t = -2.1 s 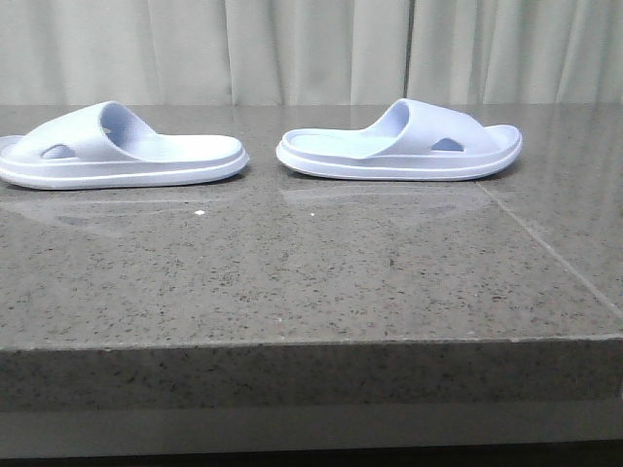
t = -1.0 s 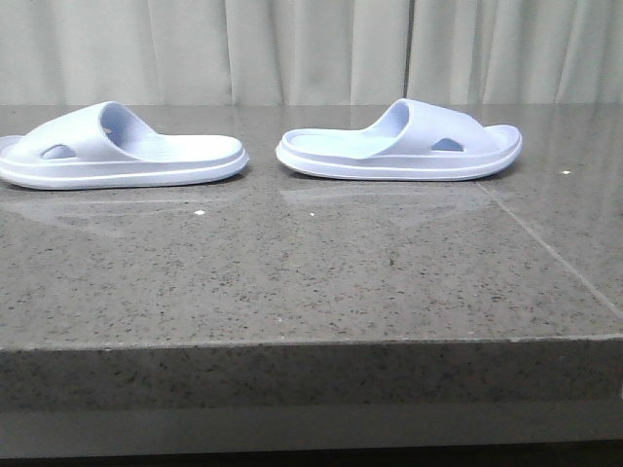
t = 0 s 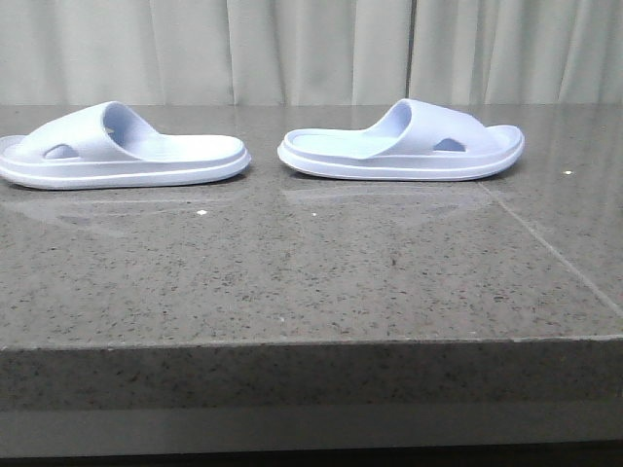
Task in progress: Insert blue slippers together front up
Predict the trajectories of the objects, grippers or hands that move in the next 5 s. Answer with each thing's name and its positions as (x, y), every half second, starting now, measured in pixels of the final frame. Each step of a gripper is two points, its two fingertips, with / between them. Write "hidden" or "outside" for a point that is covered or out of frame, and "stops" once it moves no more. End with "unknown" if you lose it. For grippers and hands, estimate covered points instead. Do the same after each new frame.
pale blue slipper: (119, 154) (119, 154) (119, 154) (119, 154) (119, 154) (119, 154) (119, 154) (119, 154) (132, 153) (147, 149) (150, 132)
left gripper: outside outside outside outside outside outside (9, 106)/(0, 136) outside (37, 137)/(14, 163) (64, 131)/(32, 157) (62, 117)/(36, 139)

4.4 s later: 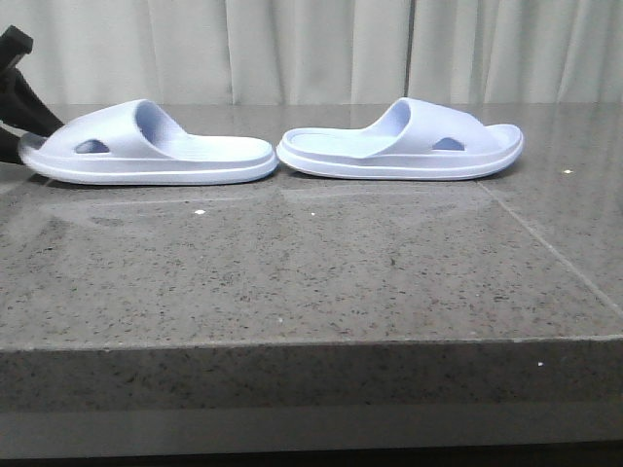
pale blue slipper: (147, 152) (150, 135) (152, 118) (154, 107) (154, 106) (154, 106) (154, 106) (154, 106) (154, 107) (160, 108) (166, 109)
pale blue slipper: (403, 146) (407, 145) (412, 144) (415, 145) (416, 145) (416, 145) (416, 145) (416, 145) (399, 142) (381, 120) (362, 98)
left gripper: (64, 133)/(31, 161) (63, 119)/(36, 142) (61, 105)/(40, 124) (60, 96)/(43, 113) (60, 96)/(43, 113) (60, 96)/(43, 113) (60, 96)/(43, 113) (60, 96)/(43, 113) (60, 96)/(43, 113) (66, 96)/(49, 113) (72, 96)/(55, 112)
right gripper: outside outside outside outside outside (555, 71)/(621, 78) (525, 114)/(573, 130) (496, 130)/(533, 158) (476, 126)/(499, 154) (464, 105)/(484, 133) (451, 85)/(469, 111)

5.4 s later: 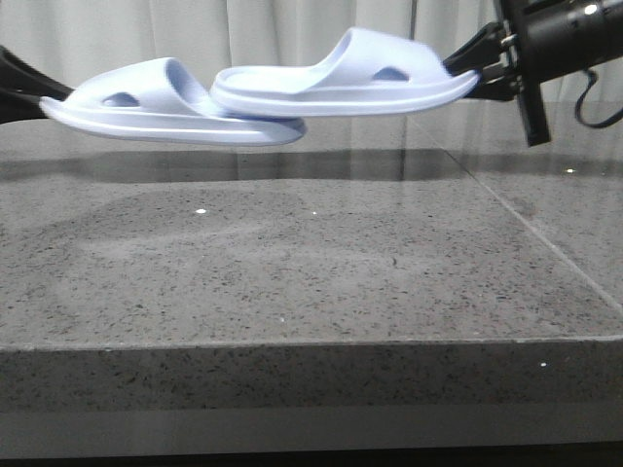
pale blue slipper: (170, 110) (206, 123) (231, 131) (239, 130) (228, 149) (227, 158) stops
pale blue slipper: (348, 81) (319, 96) (304, 105) (307, 105) (299, 119) (292, 120) stops
left gripper: (77, 96)/(60, 112) (123, 89)/(104, 103) (153, 86)/(133, 99) (162, 88)/(142, 101) (145, 87)/(112, 125) (119, 79)/(86, 145) (79, 105)/(62, 131) outside outside outside outside
right gripper: (441, 69)/(457, 94) (405, 86)/(422, 110) (384, 95)/(403, 119) (386, 95)/(407, 119) (393, 81)/(414, 114) (414, 75)/(444, 124) (477, 109)/(493, 131) (529, 73)/(541, 85) outside outside outside

